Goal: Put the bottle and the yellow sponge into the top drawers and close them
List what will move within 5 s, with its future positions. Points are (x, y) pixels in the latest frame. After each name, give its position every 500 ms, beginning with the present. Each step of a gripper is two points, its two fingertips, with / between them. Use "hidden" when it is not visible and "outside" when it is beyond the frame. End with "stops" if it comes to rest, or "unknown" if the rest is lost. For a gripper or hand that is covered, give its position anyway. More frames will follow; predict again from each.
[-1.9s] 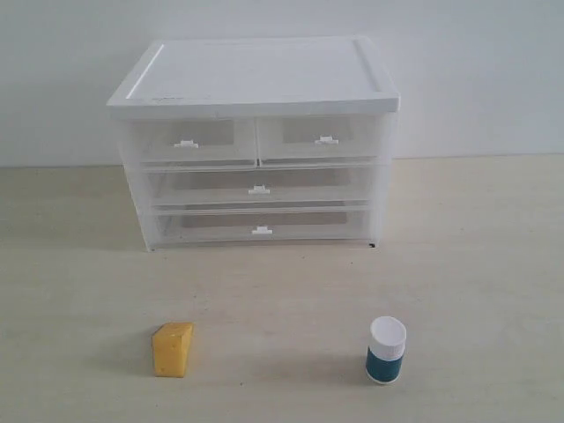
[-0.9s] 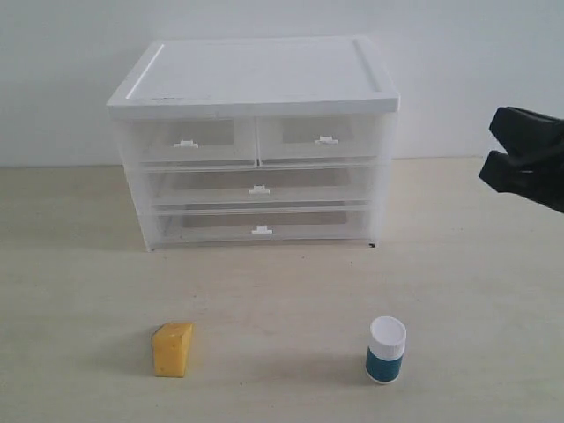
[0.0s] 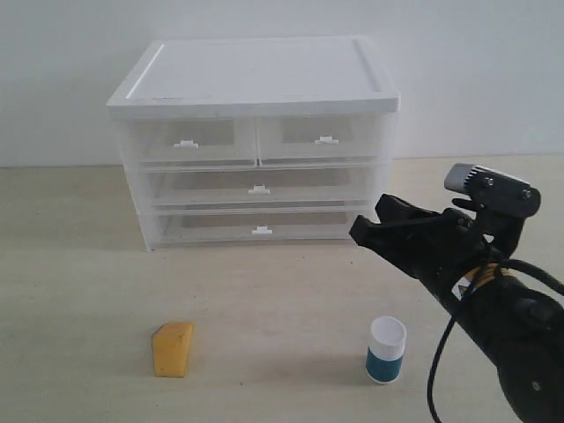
small clear plastic drawer: (318, 136) (318, 136) (318, 136) (318, 136) (318, 136) (318, 136) (322, 139) (327, 144) (331, 149) (335, 163) (335, 171)
robot's right gripper: (384, 202)/(384, 202) (340, 175)/(340, 175) (324, 159)/(332, 158) (309, 140)/(359, 140) (303, 145)/(351, 142) (315, 141)/(354, 141) (318, 143)/(340, 142) (318, 148)/(341, 145) (326, 170)/(350, 167) (326, 193)/(351, 189) (321, 212)/(347, 207)

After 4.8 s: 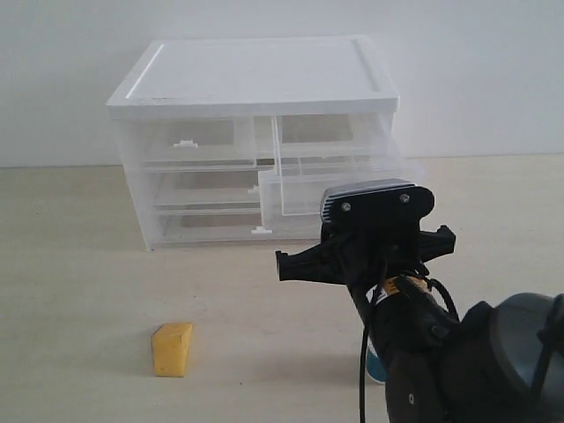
white bottle with teal label: (386, 350) (386, 350) (386, 350) hidden (386, 350) (386, 350) (387, 349) (389, 348) (392, 348) (396, 347) (389, 317)
robot's right gripper: (325, 208)/(350, 204) (304, 224)/(356, 216) (298, 263)/(362, 247) (307, 317)/(310, 314) (369, 303)/(369, 303) (369, 357)/(410, 305) (348, 347)/(390, 300) (357, 341)/(394, 303) (361, 355)/(395, 319) (371, 353)/(391, 332) (367, 329)/(388, 308)

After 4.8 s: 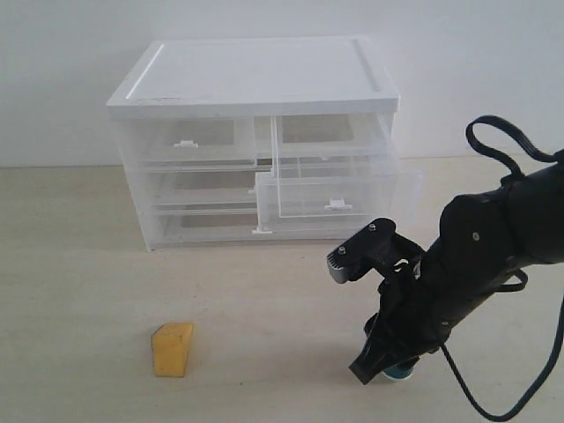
white bottle with teal label: (398, 347) (374, 271) (349, 202) (324, 162) (315, 157) (322, 179) (326, 190) stops
robot's right gripper: (373, 357)/(392, 336) (348, 290)/(368, 266) (315, 192)/(330, 165) (297, 139)/(305, 118) (283, 143)/(292, 127) (281, 142)/(299, 116) (341, 107)/(341, 107) (385, 116)/(385, 116) (376, 171)/(376, 171) (368, 223)/(368, 223) (351, 222)/(351, 222)

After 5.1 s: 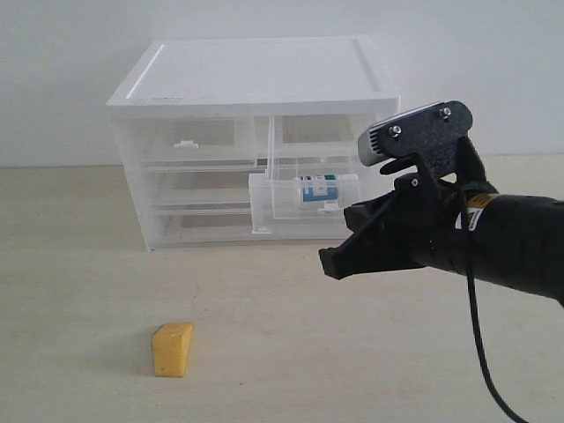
white bottle with teal label: (326, 190) (327, 185) (324, 178) (323, 160) (324, 145) (322, 137) (320, 132) stops
small clear plastic drawer: (330, 174) (330, 169) (327, 162) (326, 151) (325, 142) (321, 138) stops
robot's right gripper: (350, 213)/(350, 213) (345, 192)/(345, 192) (328, 181)/(328, 181) (315, 155)/(315, 155) (330, 141)/(330, 141) (309, 129)/(309, 129) (311, 163)/(311, 163) (424, 171)/(424, 171) outside outside outside

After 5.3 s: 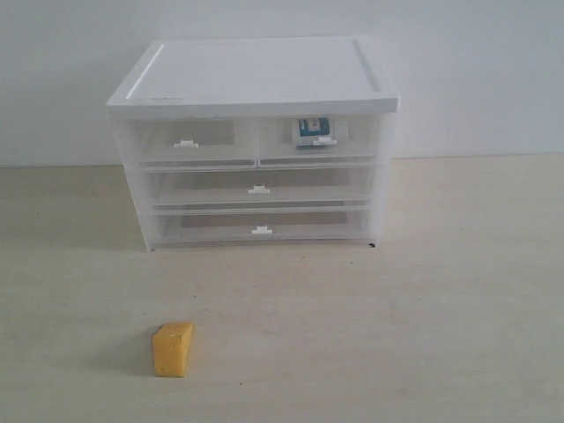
robot's left gripper: outside outside outside outside outside outside outside outside outside (46, 136)/(50, 137) (136, 153)/(140, 154)

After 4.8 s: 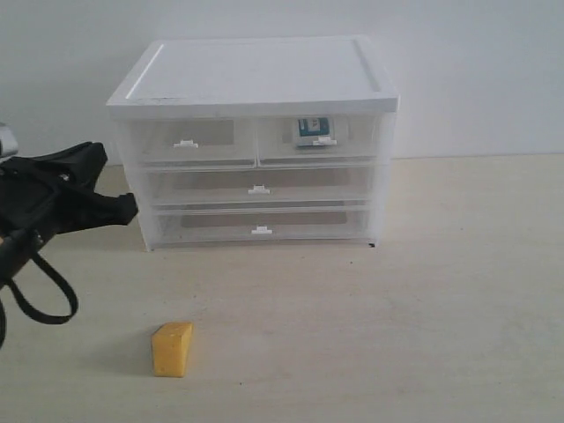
small clear plastic drawer: (191, 139) (191, 139) (191, 139) (191, 139) (191, 139) (190, 139) (190, 138) (183, 144) (178, 157) (177, 172) (172, 185)
robot's left gripper: (99, 153)/(103, 153) (165, 149)/(168, 150) (163, 151)/(216, 159) (142, 139)/(201, 144) (159, 144)/(215, 147) (158, 142)/(209, 142) (172, 141)/(197, 141) (170, 151)/(196, 153) (165, 176)/(192, 178) (159, 199)/(189, 201) (153, 226)/(184, 230)

